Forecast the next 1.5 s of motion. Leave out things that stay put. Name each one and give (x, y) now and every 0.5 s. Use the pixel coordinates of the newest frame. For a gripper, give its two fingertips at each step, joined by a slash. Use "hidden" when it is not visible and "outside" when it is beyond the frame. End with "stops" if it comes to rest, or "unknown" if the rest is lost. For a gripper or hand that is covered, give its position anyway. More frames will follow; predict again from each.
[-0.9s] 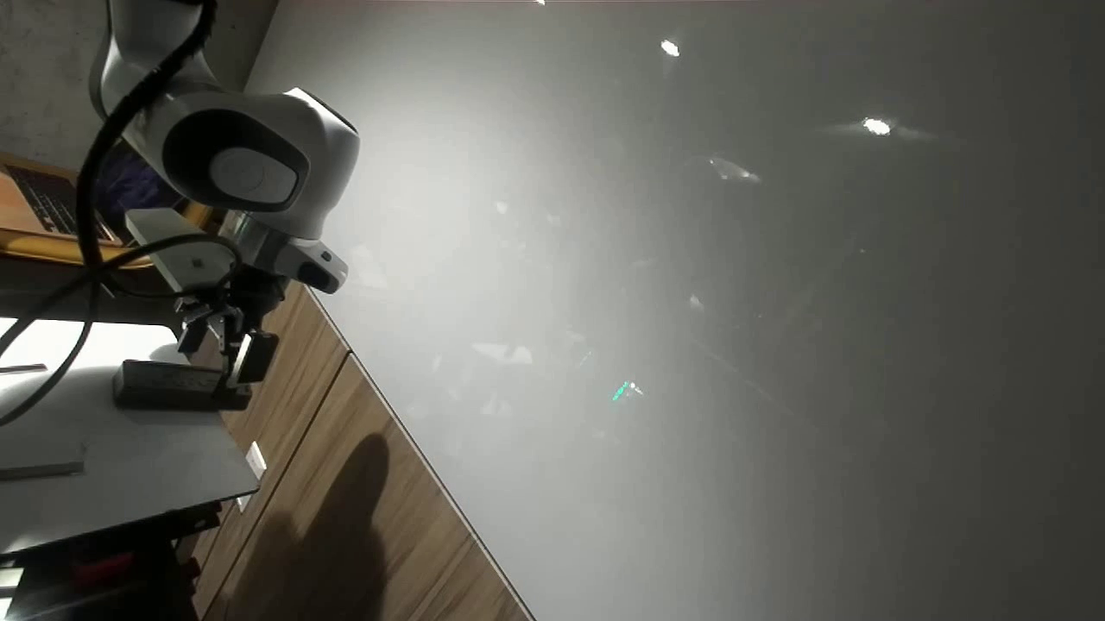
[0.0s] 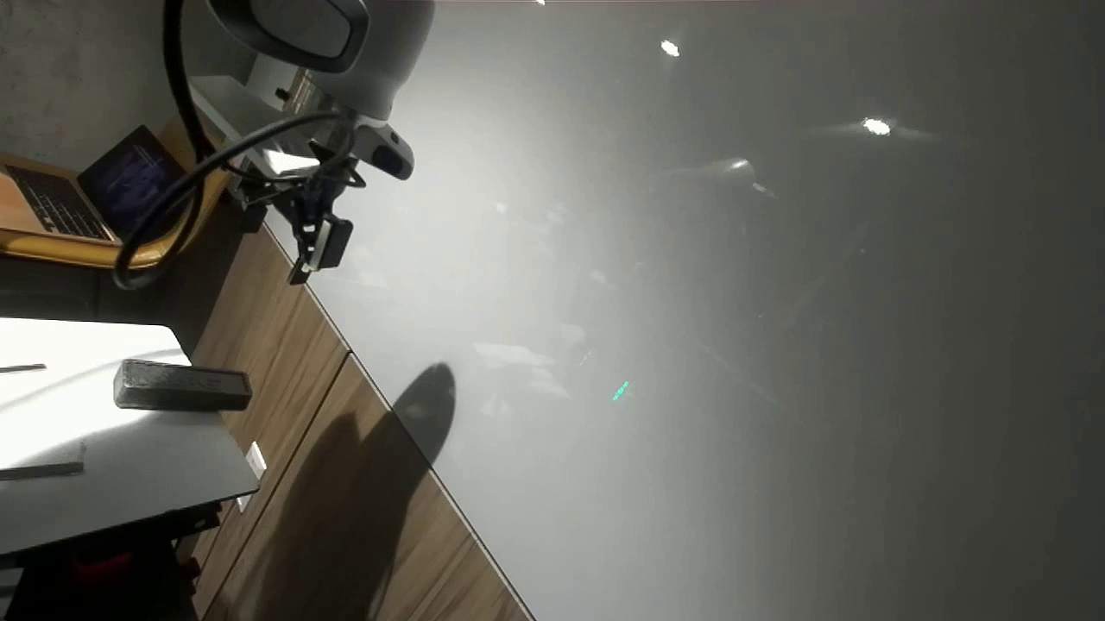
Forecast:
gripper: (292, 285)/(247, 238) (298, 248)/(249, 196) stops

